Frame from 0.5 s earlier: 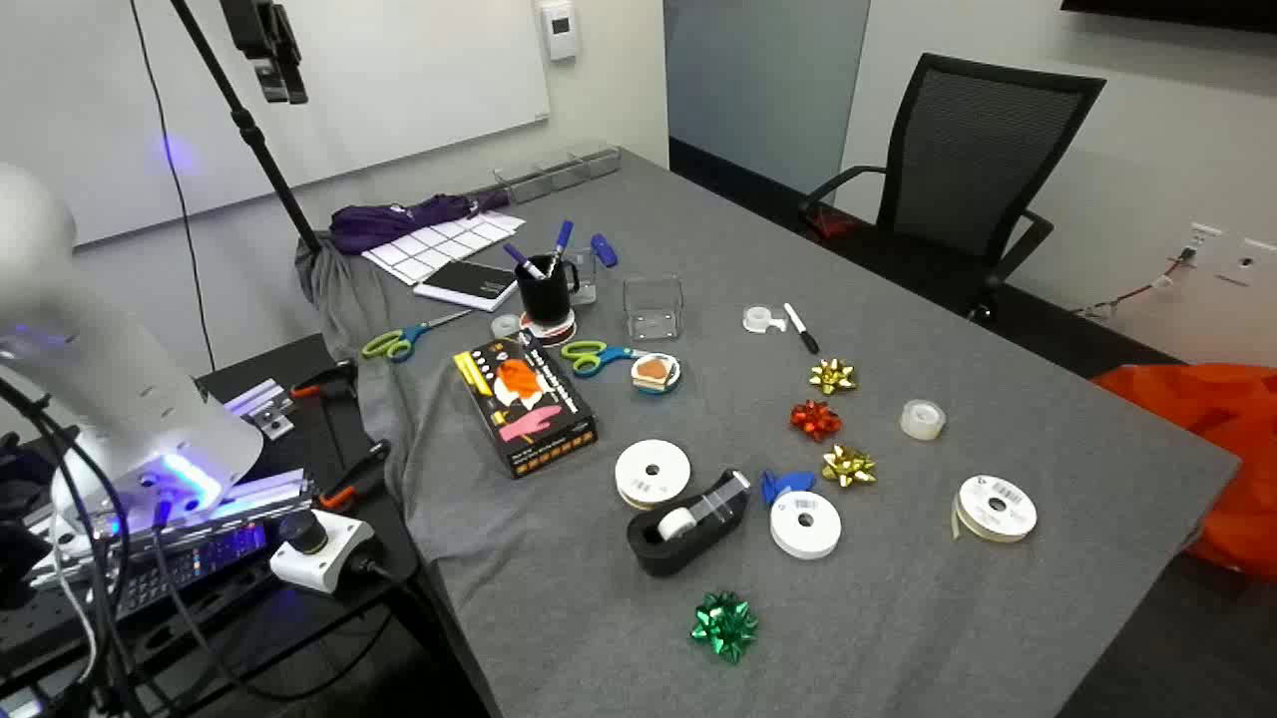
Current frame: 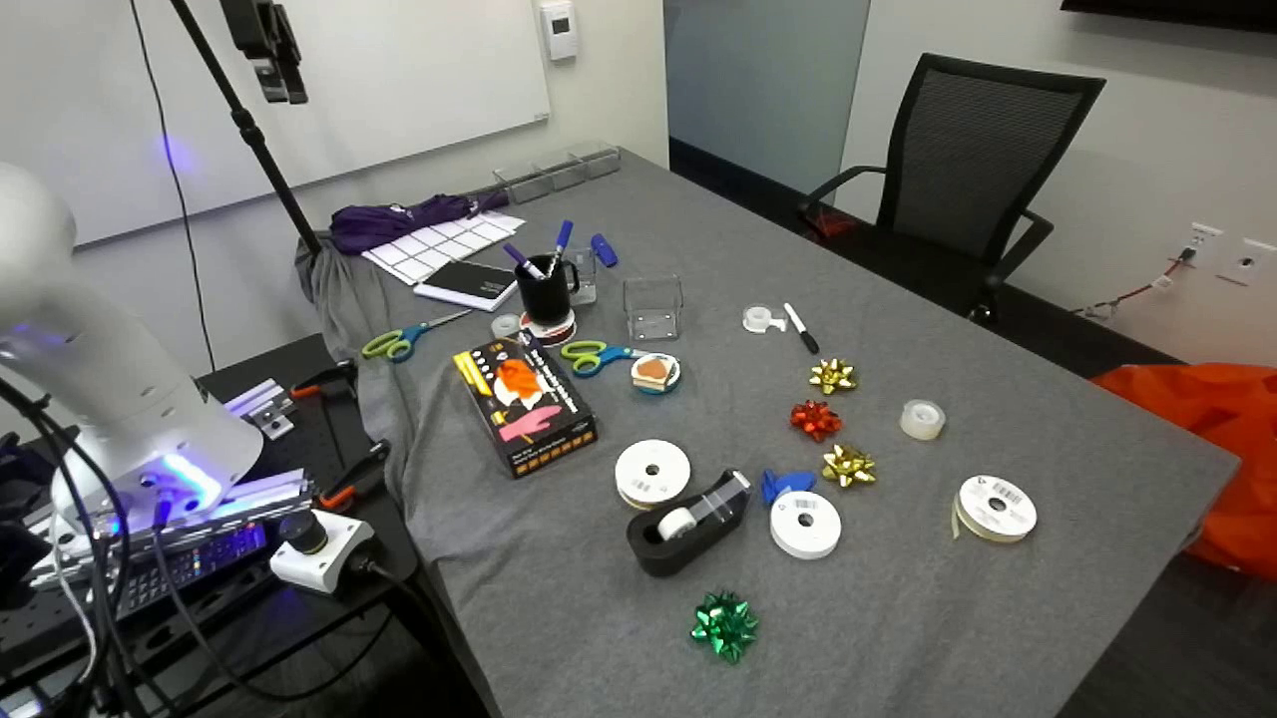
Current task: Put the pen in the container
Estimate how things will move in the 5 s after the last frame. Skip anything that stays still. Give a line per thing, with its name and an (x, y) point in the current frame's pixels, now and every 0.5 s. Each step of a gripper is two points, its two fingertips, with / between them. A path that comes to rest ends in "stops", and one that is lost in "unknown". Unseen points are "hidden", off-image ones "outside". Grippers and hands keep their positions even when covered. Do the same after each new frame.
gripper: (280, 97)/(298, 99) (280, 97)/(298, 99) (295, 99)/(313, 99) (360, 121)/(380, 119) (429, 139)/(449, 137) (485, 150)/(498, 141) (511, 155)/(519, 143) (514, 164)/(522, 152) (529, 205)/(540, 193) (540, 222)/(553, 211) (554, 236)/(568, 227)

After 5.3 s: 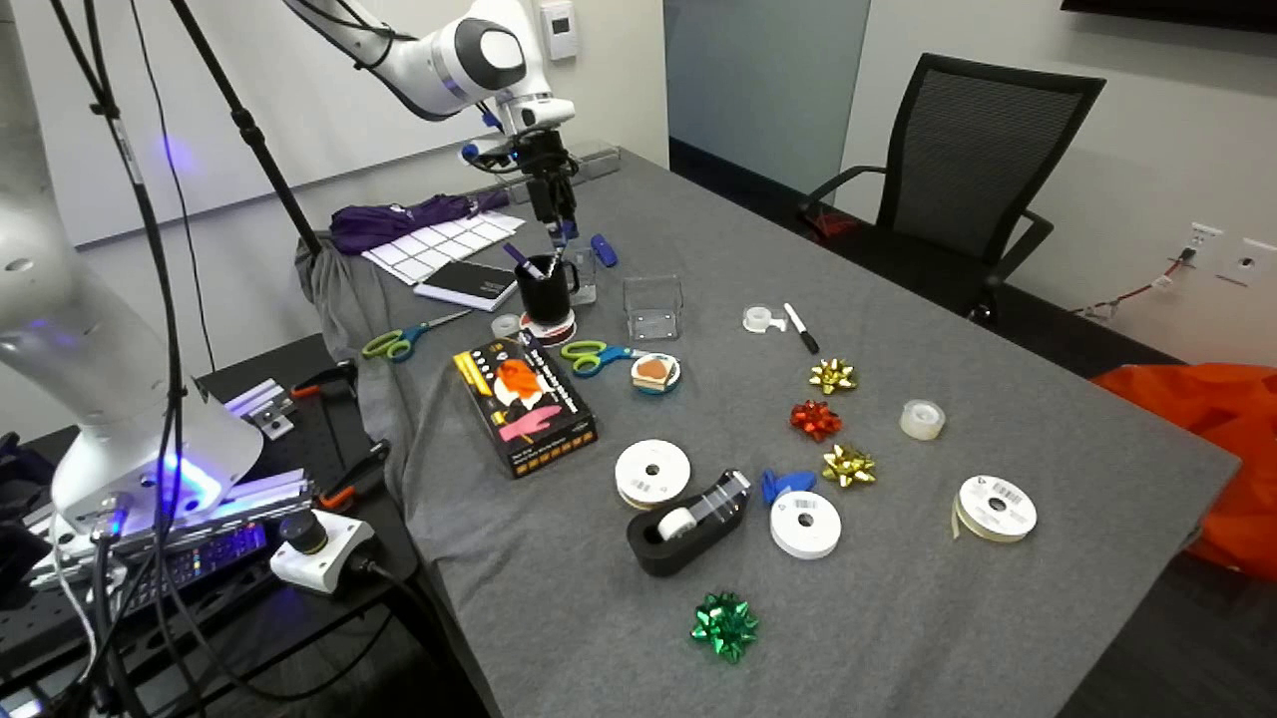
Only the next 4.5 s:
gray pen with blue cap: (553, 263) (554, 263) (556, 259) (555, 226) (555, 183) (560, 151) (571, 190) (574, 234) (577, 260) (579, 277)
gripper: (560, 244)/(573, 235) (567, 250)/(572, 247) (569, 248)/(571, 247) (569, 212)/(571, 210) (562, 165)/(564, 162) (572, 133)/(575, 129) (585, 168)/(588, 164) (589, 219)/(593, 216) (585, 240)/(595, 232) (580, 231)/(598, 214)

